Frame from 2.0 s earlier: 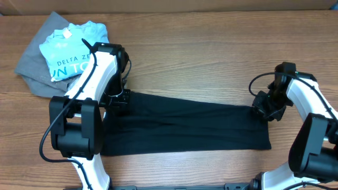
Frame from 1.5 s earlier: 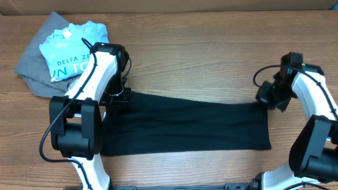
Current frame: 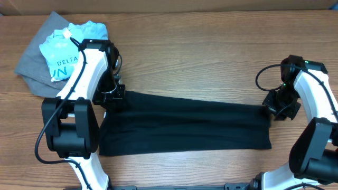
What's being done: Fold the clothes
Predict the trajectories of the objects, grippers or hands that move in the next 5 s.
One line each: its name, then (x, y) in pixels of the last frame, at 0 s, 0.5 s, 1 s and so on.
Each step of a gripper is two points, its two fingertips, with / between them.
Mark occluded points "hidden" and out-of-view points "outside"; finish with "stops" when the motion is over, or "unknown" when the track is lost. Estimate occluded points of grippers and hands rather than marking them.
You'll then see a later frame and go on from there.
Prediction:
black shirt: (181, 126) (181, 126) (180, 125) (177, 125) (193, 120) (201, 116) (192, 119) (189, 119) stops
robot's left gripper: (113, 112)/(113, 112) (107, 121)/(116, 121) (119, 110)/(125, 109) (117, 81)/(127, 81) (109, 84)/(119, 84) (107, 84)/(118, 84) (107, 85)/(118, 84) (107, 85)/(118, 84) (106, 85)/(120, 84) (109, 90)/(123, 90) (110, 88)/(123, 87)
robot's right gripper: (269, 118)/(274, 120) (262, 107)/(280, 117) (265, 110)/(282, 127) (250, 121)/(257, 129) (271, 107)/(271, 107) (249, 89)/(250, 90) (219, 104)/(220, 104) (196, 109)/(204, 111) (214, 100)/(223, 104) (206, 106)/(219, 109) (193, 112)/(207, 107)

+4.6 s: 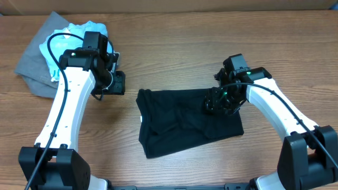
black shirt: (189, 119) (189, 119) (189, 119) (189, 119) (189, 119) (191, 120) (202, 117) (214, 112) (211, 114) (207, 116) (203, 117)
robot's right gripper: (203, 107)/(217, 109) (190, 114)/(204, 107) (182, 132)/(193, 124) (185, 125)/(192, 121) (186, 125)/(194, 121) (205, 116)/(205, 116) (253, 90)/(253, 90) (286, 82)/(286, 82) (291, 86)/(291, 86) (253, 94)/(253, 94) (226, 102)/(227, 103)

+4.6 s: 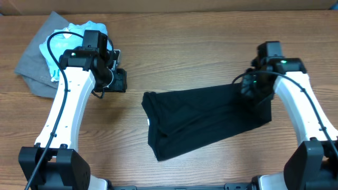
black shirt: (206, 116) (202, 117) (199, 118) (199, 118) (199, 118) (199, 118) (200, 118) (188, 114) (159, 105) stops
robot's left gripper: (111, 87)/(125, 86) (111, 86)/(125, 86) (111, 86)/(126, 85) (117, 86)/(134, 86) (131, 102)/(150, 101) (146, 122)/(164, 119) (158, 128)/(171, 124) (147, 128)/(147, 128) (124, 94)/(124, 94) (129, 96)/(129, 96) (136, 94)/(136, 94)
robot's right gripper: (244, 95)/(245, 95) (225, 105)/(225, 105) (211, 111)/(217, 112) (225, 107)/(231, 109) (222, 119)/(225, 120) (216, 121)/(219, 122) (216, 121)/(219, 122) (217, 124)/(218, 124) (217, 105)/(218, 106) (184, 108)/(191, 108) (199, 92)/(214, 95)

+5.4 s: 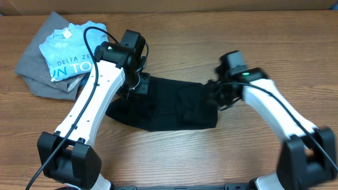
black shirt: (162, 104) (163, 103) (178, 104) (189, 101) (189, 102) (189, 102) (189, 102) (195, 102) stops
robot's left gripper: (138, 93)/(139, 93) (141, 90)/(141, 90) (172, 88)/(172, 88) (207, 104)/(217, 106) (167, 69)/(187, 72) (129, 65)/(150, 65) stops
robot's right gripper: (204, 100)/(206, 100) (175, 115)/(176, 115) (224, 83)/(226, 84) (236, 83)/(239, 85) (227, 79)/(236, 83) (190, 91)/(204, 90) (210, 99)/(210, 99) (228, 115)/(237, 116) (208, 79)/(222, 80) (209, 87)/(209, 87) (219, 81)/(227, 82)

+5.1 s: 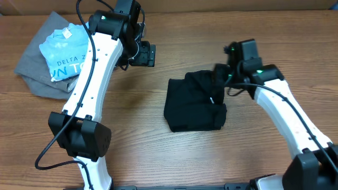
black shirt: (195, 102) (195, 102) (195, 102) (196, 102) (198, 103) (200, 103) (205, 107) (212, 112) stops
robot's left gripper: (129, 63)/(152, 63) (128, 63)/(152, 63) (129, 63)/(152, 63) (128, 64)/(151, 63) (128, 65)/(151, 65) (128, 65)/(151, 65) (128, 65)/(152, 65) (128, 64)/(152, 64) (142, 66)/(154, 67) (177, 85)/(177, 85) (180, 97)/(186, 98)
robot's right gripper: (210, 75)/(220, 76) (202, 81)/(209, 82) (198, 73)/(210, 77) (209, 85)/(209, 85) (232, 77)/(233, 78) (226, 90)/(242, 92) (220, 122)/(220, 122) (238, 135)/(242, 136) (245, 125)/(250, 129) (230, 118)/(232, 119) (219, 139)/(221, 140)

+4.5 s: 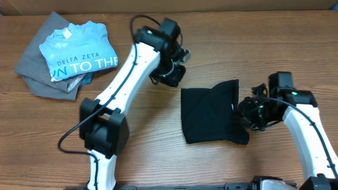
black shirt: (212, 113) (212, 114) (212, 116) (212, 116) (213, 117) (169, 85) (93, 31) (70, 46) stops
robot's left gripper: (177, 85)/(177, 85) (180, 97)/(186, 98) (171, 99)/(192, 100) (178, 112)/(198, 108) (202, 123)/(204, 122) (172, 88)/(173, 88) (77, 38)/(78, 37) (31, 72)/(46, 52) (23, 54)/(56, 43) (60, 94)/(102, 103) (55, 125)/(98, 131)
robot's right gripper: (230, 118)/(232, 119) (219, 139)/(221, 140) (221, 128)/(226, 131) (227, 124)/(228, 125) (226, 125)/(227, 125) (230, 98)/(233, 100) (232, 91)/(235, 94) (232, 92)/(235, 94) (234, 68)/(241, 70) (225, 65)/(246, 66) (224, 66)/(245, 67)

